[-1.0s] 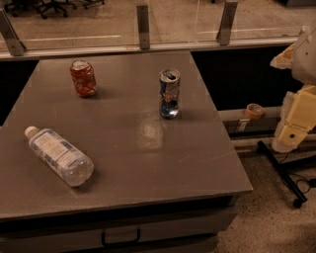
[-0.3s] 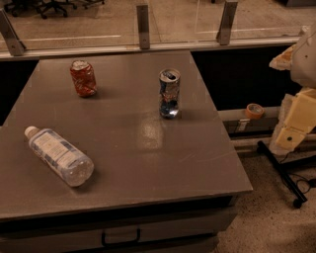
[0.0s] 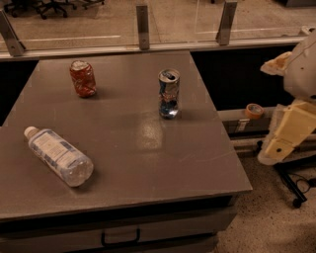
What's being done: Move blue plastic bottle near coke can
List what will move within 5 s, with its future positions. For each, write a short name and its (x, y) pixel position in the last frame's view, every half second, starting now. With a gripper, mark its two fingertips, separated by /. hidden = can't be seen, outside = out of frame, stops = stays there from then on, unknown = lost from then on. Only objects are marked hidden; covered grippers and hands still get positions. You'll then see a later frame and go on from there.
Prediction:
robot gripper with yellow fingers: (263, 160)/(262, 69) (231, 173)/(239, 85) (205, 186)/(214, 102) (186, 185)/(206, 104) (167, 184)/(197, 107) (129, 175)/(172, 100) (105, 173)/(157, 98) (95, 176)/(148, 100) (60, 189)/(119, 109) (37, 201)/(99, 120) (32, 206)/(94, 128)

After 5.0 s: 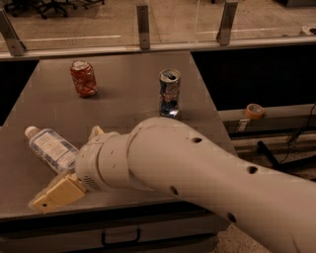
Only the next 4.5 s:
clear plastic bottle with blue label: (60, 157) (57, 157) (52, 153) (67, 134) (96, 106) (94, 104) (92, 102) (91, 109) (90, 115) (90, 115)
robot gripper with yellow fingers: (32, 206)/(94, 128) (39, 188)/(76, 141) (42, 176)/(67, 142) (60, 152)/(81, 124) (87, 122)/(109, 100) (86, 119)/(108, 99) (84, 117)/(107, 97) (77, 127)/(113, 95) (70, 137)/(120, 92) (77, 142)/(133, 94)

